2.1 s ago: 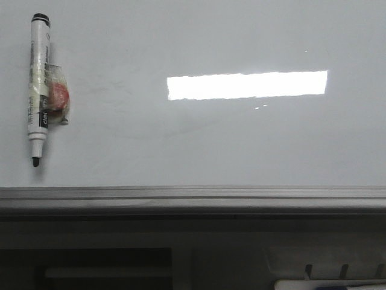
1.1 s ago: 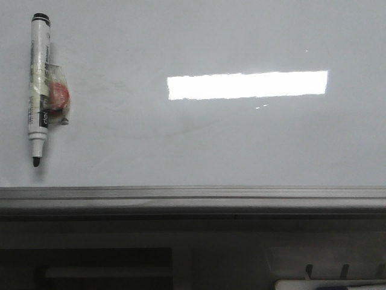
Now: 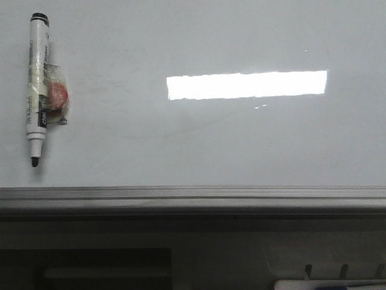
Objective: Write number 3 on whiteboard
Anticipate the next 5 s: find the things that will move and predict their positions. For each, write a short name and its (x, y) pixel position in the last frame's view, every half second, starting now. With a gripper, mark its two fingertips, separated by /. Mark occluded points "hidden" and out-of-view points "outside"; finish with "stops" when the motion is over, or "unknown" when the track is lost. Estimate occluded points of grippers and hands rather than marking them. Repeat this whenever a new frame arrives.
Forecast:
white marker with taped red magnet: (40, 90) (40, 90) (40, 90) (42, 90) (72, 82) (109, 71) (141, 70) (155, 104) (156, 103) (159, 73) (185, 14)
left gripper: outside outside (42, 105)/(12, 94) (63, 120)/(26, 106) (78, 127)/(48, 107) (91, 130)/(71, 105) (105, 137)/(94, 107) (125, 159)/(117, 129) (127, 159)/(118, 129) (119, 128)/(93, 69) (74, 29)/(39, 7)
right gripper: outside outside outside outside outside outside (238, 132)/(263, 88) (129, 128)/(154, 109) (154, 108)/(168, 97) (166, 65)/(175, 58) outside

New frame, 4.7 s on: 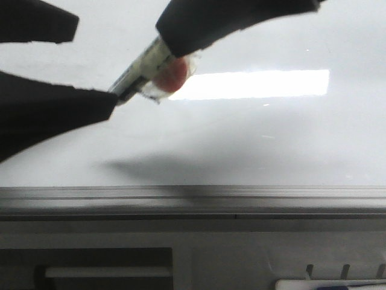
white marker with taped red magnet: (161, 52) (192, 2) (201, 5) (220, 13) (216, 44) (215, 85) (178, 72) (169, 28) (153, 36) (130, 42) (103, 43)
left gripper: (114, 107)/(76, 28) (60, 4)/(27, 0) (59, 7)/(27, 0) (59, 7)/(27, 0) (59, 7)/(27, 0) (59, 7)/(27, 0) (76, 40)/(43, 5) (112, 104)/(76, 23) (136, 121)/(101, 57) (136, 120)/(100, 72) (115, 113)/(80, 79)
right gripper: (167, 41)/(177, 35) outside outside outside (220, 35)/(229, 31) (219, 70)/(229, 67) (183, 57)/(197, 54) (180, 10)/(200, 9) (164, 14)/(187, 14) (153, 16)/(177, 17) outside

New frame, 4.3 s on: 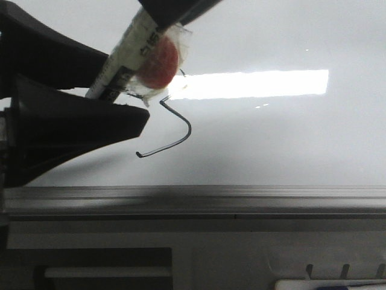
white marker with taped red magnet: (141, 41) (114, 43) (86, 45) (61, 50) (46, 73) (43, 87) (45, 93) (49, 101) stops
left gripper: (145, 123)/(109, 69) (123, 116)/(88, 77) (102, 109)/(68, 84) (82, 107)/(49, 89) (70, 124)/(40, 84) (69, 136)/(38, 87) (73, 135)/(38, 85) (82, 129)/(37, 79) outside outside outside

